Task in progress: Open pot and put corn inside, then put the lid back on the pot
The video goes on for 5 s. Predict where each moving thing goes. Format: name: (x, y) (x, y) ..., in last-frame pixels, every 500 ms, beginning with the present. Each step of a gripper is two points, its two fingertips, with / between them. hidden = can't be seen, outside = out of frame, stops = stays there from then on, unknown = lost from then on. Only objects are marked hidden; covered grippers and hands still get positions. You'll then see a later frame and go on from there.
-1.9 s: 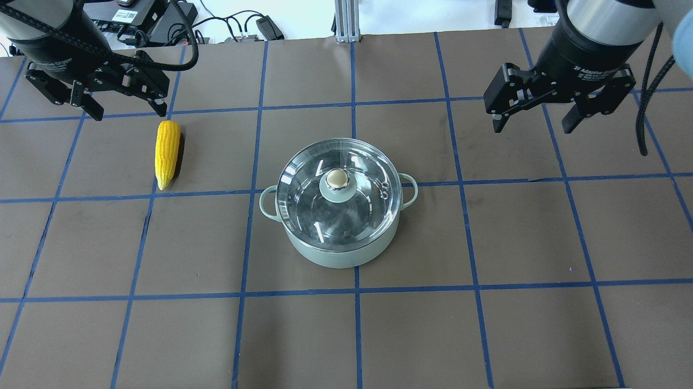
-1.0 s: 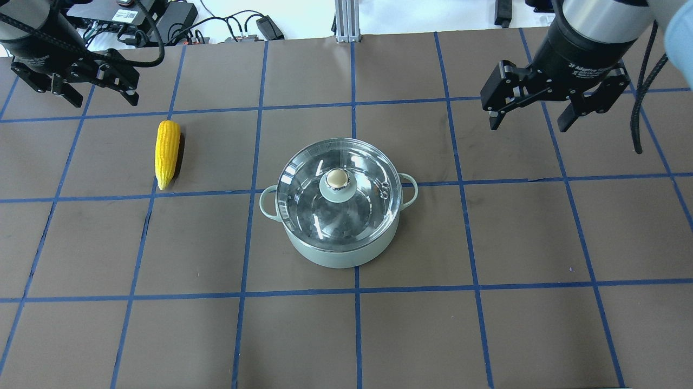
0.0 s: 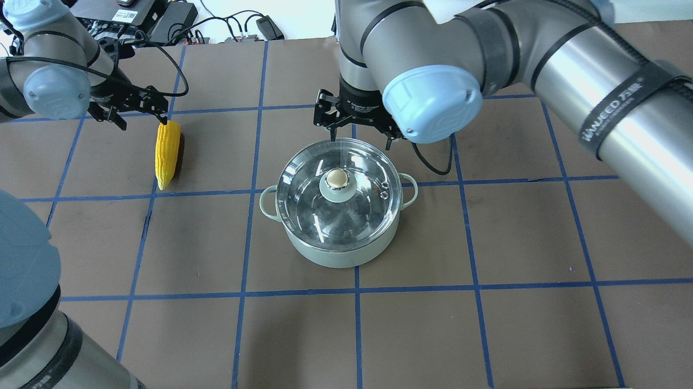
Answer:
yellow corn cob: (167, 153) (167, 153) (165, 153) (156, 146) (157, 137) (166, 127) (186, 124) (250, 141) (313, 159) (326, 178) (338, 196)
glass pot lid with knob: (339, 193) (339, 193) (339, 193) (339, 193) (340, 190) (343, 185) (356, 177) (416, 163) (474, 148) (492, 145) (510, 142)
robot's left gripper: (128, 127)/(165, 122) (146, 143)/(180, 138) (156, 148)/(179, 144) (152, 140)/(170, 137) (140, 124)/(154, 122) (147, 110)/(163, 109) (179, 102)/(196, 100) (246, 109)/(264, 107) (306, 141)/(324, 139) (325, 175)/(343, 173) (335, 190)/(351, 188)
robot's right gripper: (335, 139)/(385, 148) (317, 163)/(366, 169) (317, 181)/(364, 185) (317, 182)/(361, 186) (325, 184)/(352, 187) (325, 179)/(350, 181) (337, 162)/(365, 164) (393, 145)/(424, 146) (462, 133)/(495, 132) (507, 125)/(540, 122) (511, 126)/(543, 123)

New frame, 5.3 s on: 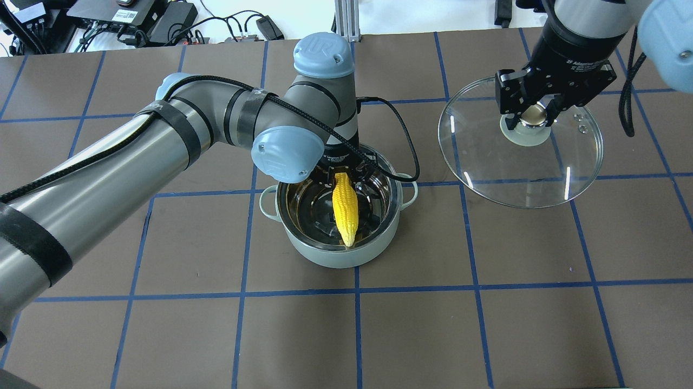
glass pot lid with knob: (521, 140) (521, 140) (520, 140) (514, 142) (478, 145) (407, 152) (364, 169) (341, 180) (340, 185) (338, 189) (336, 189)
robot's left gripper: (336, 191)/(353, 190) (334, 191)/(356, 189) (319, 191)/(362, 188) (305, 181)/(352, 179) (233, 118)/(285, 114) (157, 89)/(210, 84) (113, 77)/(170, 70) (115, 76)/(173, 70) (125, 73)/(184, 68) stops
robot's right gripper: (511, 126)/(543, 124) (511, 126)/(543, 124) (510, 126)/(543, 124) (507, 126)/(540, 124) (477, 129)/(509, 128) (390, 141)/(419, 142) (334, 159)/(361, 160) (326, 166)/(352, 168) (326, 173)/(352, 175) (326, 178)/(351, 180) (323, 179)/(348, 181)

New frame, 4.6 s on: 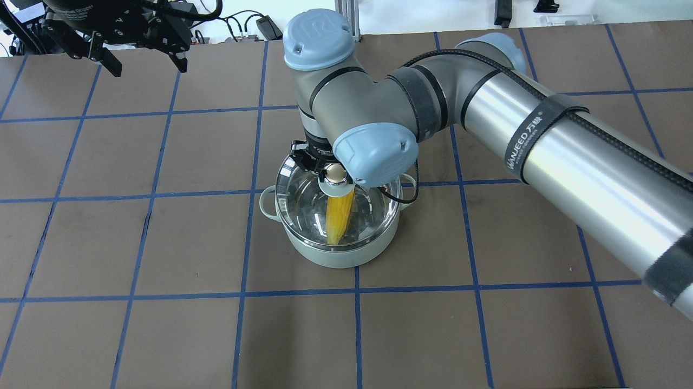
robot's right gripper: (325, 179)/(350, 181) (322, 179)/(348, 181) (322, 179)/(347, 181) (323, 180)/(349, 182) (324, 181)/(349, 182) (324, 182)/(349, 183) (325, 184)/(350, 185) (325, 184)/(350, 185) (321, 183)/(354, 184) (321, 168)/(370, 166) (391, 135)/(447, 131)

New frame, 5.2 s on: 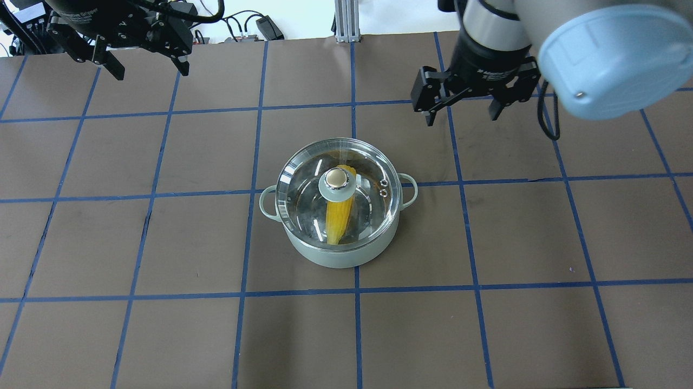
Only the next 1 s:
robot's right gripper: (428, 123)/(486, 118) (488, 113)/(550, 109) (489, 111)/(553, 108)

